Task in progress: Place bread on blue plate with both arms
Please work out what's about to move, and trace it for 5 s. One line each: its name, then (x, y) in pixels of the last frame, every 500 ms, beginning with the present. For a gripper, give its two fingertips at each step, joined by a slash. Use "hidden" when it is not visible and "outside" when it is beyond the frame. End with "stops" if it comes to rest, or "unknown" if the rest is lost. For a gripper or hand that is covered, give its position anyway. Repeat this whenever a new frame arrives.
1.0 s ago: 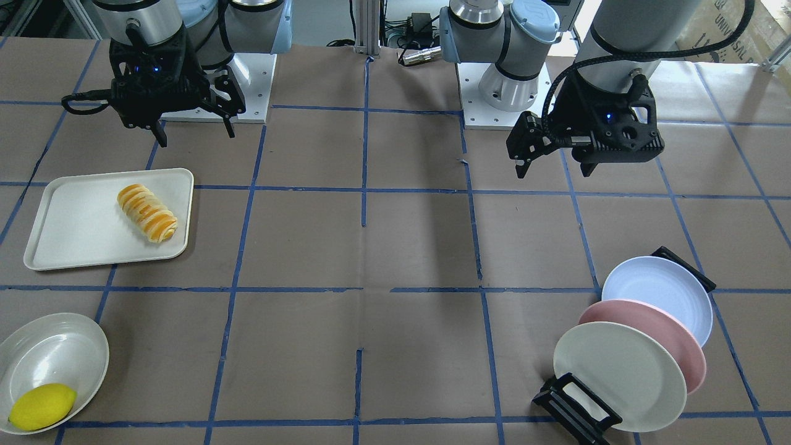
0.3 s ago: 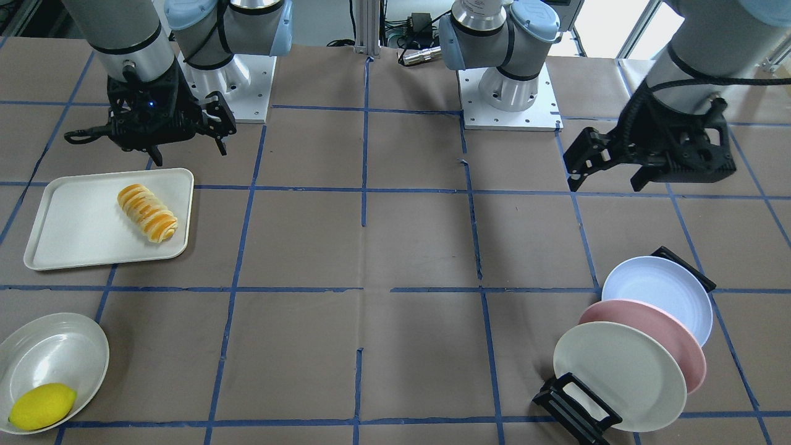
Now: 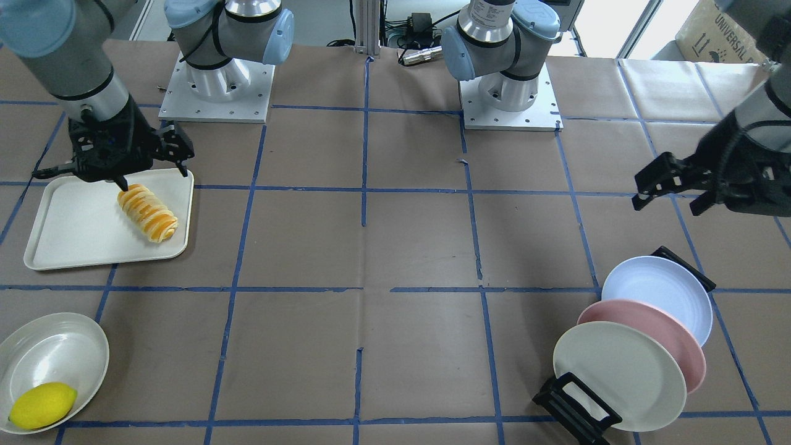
striped bread roll: (147, 213) (147, 213) (147, 213) (144, 209) (136, 201) (140, 188) (166, 168) (191, 149) (204, 139) stops
blue plate: (658, 304) (658, 304) (658, 304) (657, 304) (655, 304) (655, 302) (660, 295) (664, 288) (662, 260) (653, 208) (571, 202)
robot's left gripper: (687, 211)/(633, 206) (745, 266)/(702, 258) (739, 303)/(705, 294) (710, 314)/(682, 305) (690, 311)/(678, 308) (697, 312)/(691, 310) (701, 308)/(698, 307) (706, 305)/(704, 304) (720, 278)/(719, 278) (717, 220)/(716, 219) (629, 199)/(627, 199)
robot's right gripper: (186, 175)/(131, 188) (162, 202)/(115, 218) (170, 209)/(128, 226) (168, 211)/(137, 222) (141, 214)/(134, 216) (148, 190)/(140, 191) (204, 152)/(197, 152) (211, 139)/(205, 139) stops

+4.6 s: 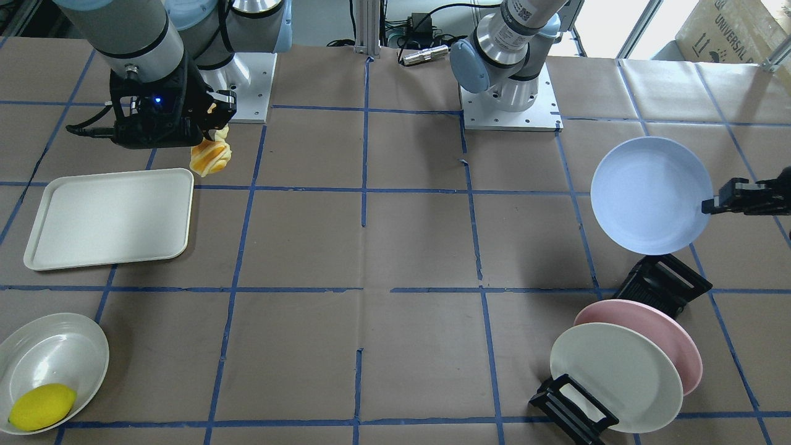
striped bread roll: (205, 140) (207, 139) (224, 158) (253, 193) (282, 228) (311, 261) (349, 279) (374, 294) stops
blue plate: (651, 195) (544, 205) (468, 224) (416, 252) (363, 279) (374, 285) stops
robot's left gripper: (702, 209)/(700, 208) (603, 205)/(601, 205) (503, 238)/(501, 238) (441, 276)/(439, 276) (415, 289)/(413, 288) (425, 294)/(404, 292) (506, 264)/(458, 263) (562, 199)/(509, 198) (585, 161)/(528, 162) stops
robot's right gripper: (212, 140)/(206, 140) (214, 140)/(207, 140) (215, 140)/(208, 141) (243, 172)/(234, 173) (290, 223)/(282, 225) (318, 257)/(310, 259) (351, 278)/(343, 281) (381, 291)/(371, 294) (391, 293)/(352, 304) (351, 291)/(298, 302) (265, 214)/(202, 222)

